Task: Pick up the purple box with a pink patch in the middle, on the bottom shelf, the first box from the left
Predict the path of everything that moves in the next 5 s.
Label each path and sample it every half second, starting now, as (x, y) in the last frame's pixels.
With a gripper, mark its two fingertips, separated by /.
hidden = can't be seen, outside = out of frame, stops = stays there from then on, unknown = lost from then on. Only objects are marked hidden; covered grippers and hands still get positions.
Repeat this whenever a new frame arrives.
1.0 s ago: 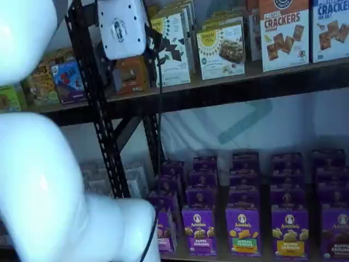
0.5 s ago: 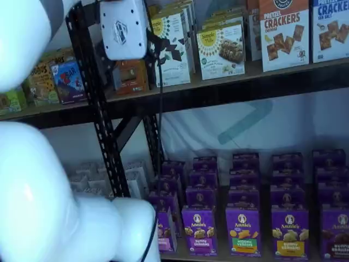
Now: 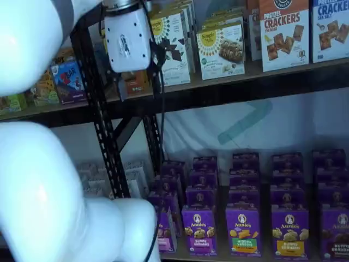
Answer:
gripper: (124, 97)/(155, 94) (133, 114)/(162, 110) (141, 131)/(168, 127) (150, 144)/(177, 139) (150, 155)/(177, 154) (150, 164)/(175, 164) (150, 172)/(174, 173) (149, 180)/(171, 181) (152, 190)/(174, 190) (154, 198)/(175, 199) (155, 205)/(177, 206)

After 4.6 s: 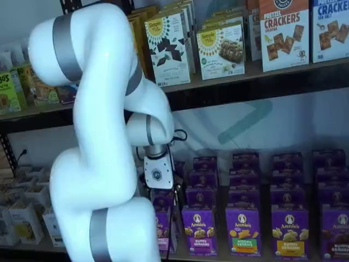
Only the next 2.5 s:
gripper: (154, 200)/(176, 201) (155, 206)/(176, 208) (155, 208)/(175, 210) (155, 204)/(175, 205) (156, 201)/(174, 202) (158, 202)/(176, 203)

